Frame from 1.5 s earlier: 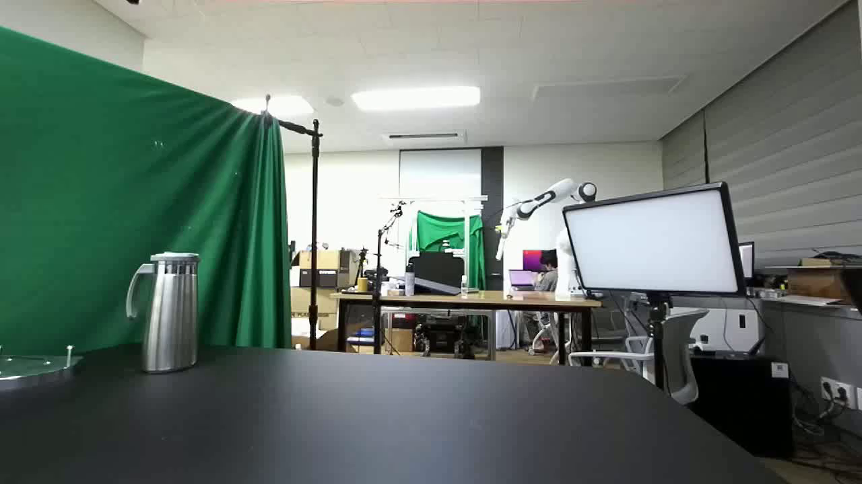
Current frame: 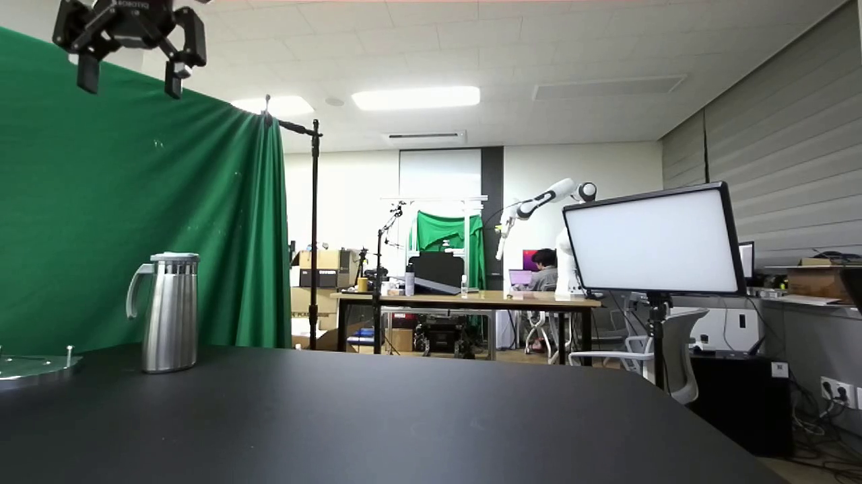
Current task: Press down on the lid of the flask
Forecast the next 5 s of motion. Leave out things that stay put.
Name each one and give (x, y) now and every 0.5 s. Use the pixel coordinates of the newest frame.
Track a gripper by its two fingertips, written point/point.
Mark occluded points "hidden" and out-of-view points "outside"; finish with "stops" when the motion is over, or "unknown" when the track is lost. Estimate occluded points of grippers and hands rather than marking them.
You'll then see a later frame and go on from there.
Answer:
gripper: (171, 98)/(92, 93) (183, 149)/(118, 146) (184, 151)/(119, 148) (188, 155)/(124, 152) (212, 167)/(156, 166) (185, 191)/(154, 191) (169, 205)/(163, 205) (167, 213)/(166, 213) (172, 234)/(172, 234) (174, 242)/(174, 242) (173, 247)/(173, 248)

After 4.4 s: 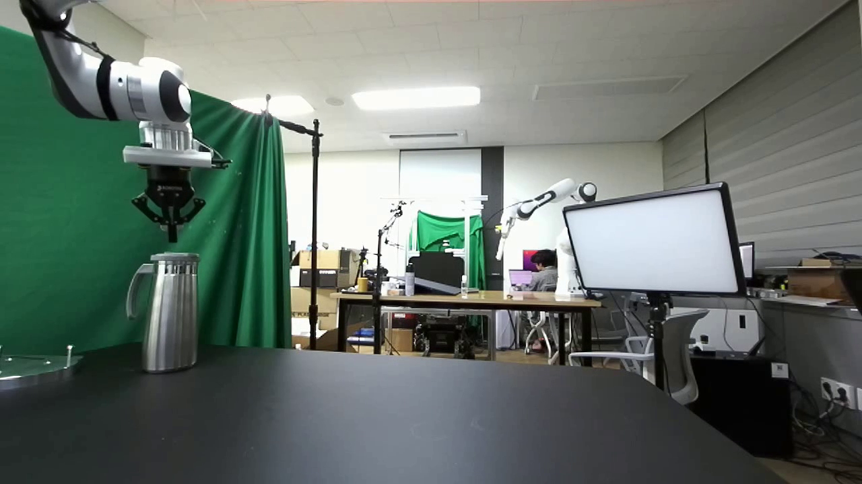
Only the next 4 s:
gripper: (175, 241)/(174, 241) (173, 247)/(173, 247) (171, 251)/(170, 251) (170, 252)/(169, 252) (168, 252)/(168, 252) (172, 252)/(172, 252) (171, 251)/(170, 251) (165, 220)/(165, 220) (157, 179)/(142, 179)

